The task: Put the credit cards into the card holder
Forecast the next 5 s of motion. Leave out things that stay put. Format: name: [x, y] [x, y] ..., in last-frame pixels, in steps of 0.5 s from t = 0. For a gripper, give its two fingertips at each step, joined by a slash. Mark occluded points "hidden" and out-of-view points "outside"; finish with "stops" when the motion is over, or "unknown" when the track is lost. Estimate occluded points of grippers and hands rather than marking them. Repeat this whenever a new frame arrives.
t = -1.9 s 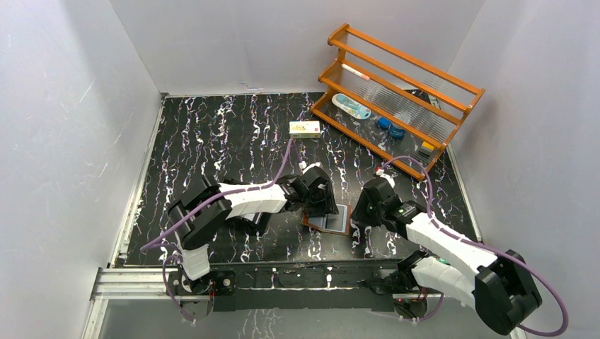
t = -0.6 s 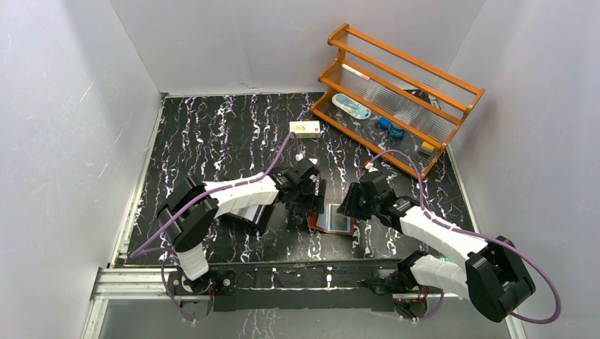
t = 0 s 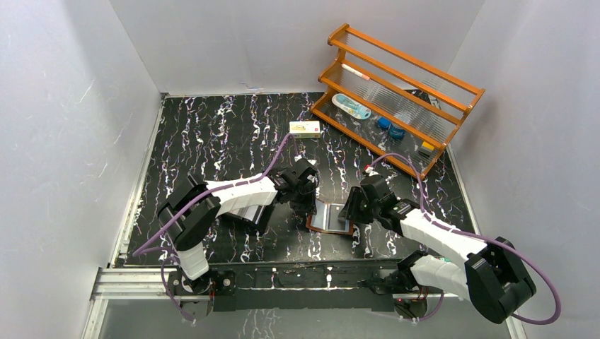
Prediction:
black card tray: [247, 210] [247, 210] [247, 210] [247, 210] [247, 210] [247, 210] [247, 210] [246, 209] [241, 206] [233, 203] [227, 200]
robot's left gripper: [313, 211]/[315, 211] [313, 212]/[316, 212] [314, 212]/[316, 212] [313, 214]/[316, 214] [314, 214]/[317, 214] [307, 213]/[317, 212] [291, 195]/[305, 196] [240, 180]/[259, 184] [229, 194]/[247, 202] [225, 190]/[242, 199] [212, 187]/[228, 195]
robot's right gripper: [340, 215]/[347, 216] [338, 216]/[346, 218] [329, 212]/[338, 215] [323, 208]/[330, 212] [321, 208]/[328, 211] [322, 210]/[327, 213] [329, 210]/[333, 211] [329, 208]/[333, 209] [328, 205]/[333, 206] stops

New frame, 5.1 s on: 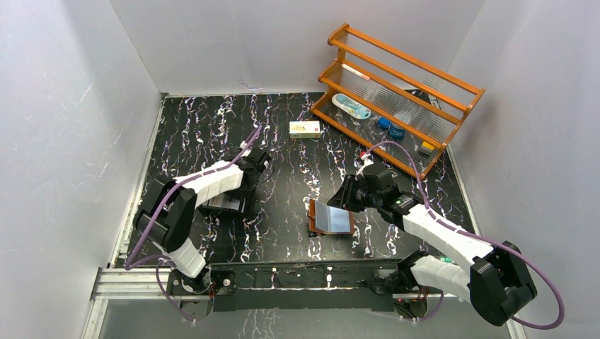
black card tray: [226, 199] [226, 199] [225, 199] [221, 197] [217, 196] [217, 196] [217, 196] [227, 194] [259, 189] [265, 188] [268, 188]
white credit card: hidden hidden hidden hidden hidden hidden hidden hidden [245, 184] [249, 182] [255, 176]
robot's left gripper: [212, 187]/[227, 194] [214, 186]/[229, 191] [210, 184]/[228, 189] [207, 183]/[226, 187] [206, 183]/[225, 187] [214, 188]/[225, 190] [222, 191]/[223, 192] [231, 184]/[233, 184] [249, 174]/[250, 174] [253, 174]/[254, 174] [256, 170]/[257, 170]
robot's right gripper: [328, 202]/[333, 204] [292, 191]/[303, 195] [254, 195]/[269, 200] [243, 193]/[256, 198] [238, 191]/[250, 196] [239, 192]/[246, 194] [239, 192]/[245, 194] [253, 190]/[260, 193] [284, 187]/[290, 190] [289, 187]/[296, 190] [290, 185]/[305, 189]

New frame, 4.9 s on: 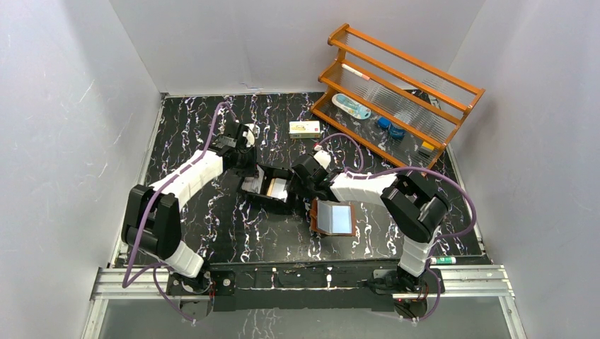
white credit card: [253, 181] [261, 164] [283, 160] [294, 166] [316, 181] [343, 215] [344, 219] stops
robot's left gripper: [256, 175]/[257, 175] [260, 158]/[261, 158] [283, 154]/[283, 154] [286, 160]/[287, 159] [284, 181]/[293, 176] [306, 209]/[318, 210] [308, 217]/[310, 217] [308, 219]/[310, 220] stops
robot's right gripper: [290, 187]/[300, 191] [285, 169]/[298, 171] [293, 163]/[299, 166] [295, 162]/[295, 162] [327, 181]/[327, 181] [349, 209]/[349, 209] [347, 219]/[347, 219] [345, 218]/[345, 218] [345, 213]/[345, 213] [346, 220]/[346, 220] [345, 219]/[345, 219]

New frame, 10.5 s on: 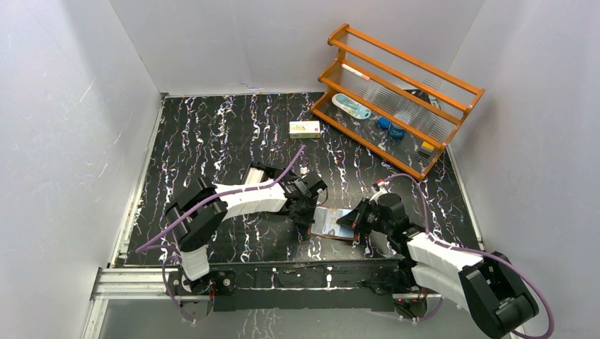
robot's right gripper: [338, 221]/[338, 221] [338, 222]/[338, 222] [336, 220]/[336, 220] [339, 221]/[339, 221] [336, 221]/[336, 221] [336, 218]/[336, 218] [335, 219]/[336, 219] [339, 216]/[345, 218] [330, 220]/[335, 221] [325, 218]/[333, 219] [327, 214]/[340, 217]

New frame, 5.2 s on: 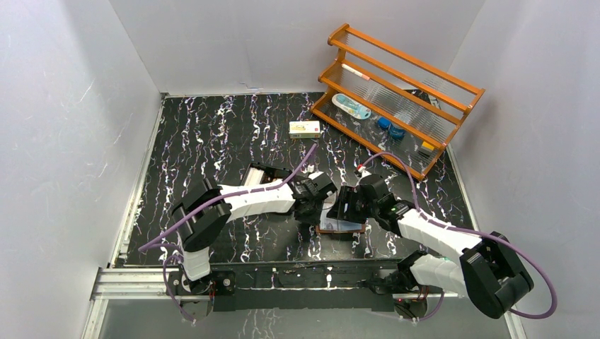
robot's left gripper: [307, 220]/[314, 222] [293, 185]/[308, 188] [251, 170]/[270, 176] [247, 173]/[265, 182] [247, 176]/[257, 181] [246, 173]/[254, 178] [246, 173]/[252, 177] [241, 173]/[253, 180] [246, 172]/[248, 173] [239, 167]/[255, 176] [226, 168]/[246, 179]

